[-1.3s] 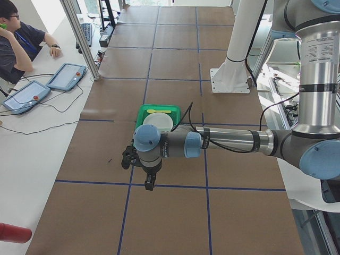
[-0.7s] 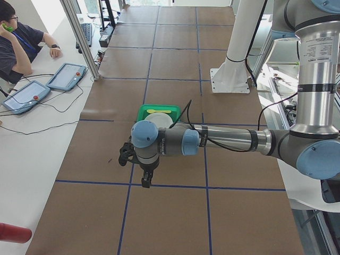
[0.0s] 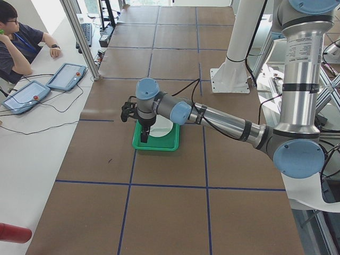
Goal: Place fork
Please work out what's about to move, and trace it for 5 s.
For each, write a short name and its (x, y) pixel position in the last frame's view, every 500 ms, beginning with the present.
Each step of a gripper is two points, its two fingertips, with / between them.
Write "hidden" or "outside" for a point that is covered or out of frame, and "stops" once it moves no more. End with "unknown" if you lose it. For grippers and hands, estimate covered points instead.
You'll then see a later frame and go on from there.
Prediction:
black robot gripper: (144, 142)/(144, 140) (148, 135)/(148, 133) (151, 128)/(151, 126) (154, 132)/(154, 129) (155, 133)/(156, 130) (156, 132)/(156, 129) (157, 131)/(157, 129) (156, 130)/(156, 128) (155, 129)/(155, 127) (154, 128)/(154, 127) (153, 135)/(153, 133)

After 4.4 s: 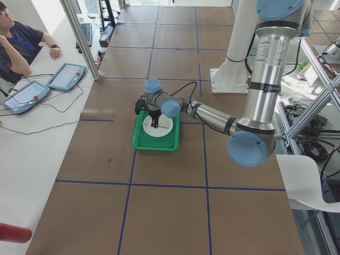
pale plastic fork: (156, 126) (155, 133) (153, 139) (153, 143) (153, 144) (153, 144) (153, 144) (153, 144) (153, 144) hidden hidden
black robot gripper: (155, 127)/(155, 126) (154, 134)/(154, 133) (153, 141)/(153, 139) (152, 145)/(152, 143) (152, 145)/(152, 142) (151, 144)/(151, 142) (141, 144)/(142, 142) (131, 144)/(133, 141) (129, 154)/(131, 152) (147, 191)/(148, 188) (150, 198)/(151, 194)

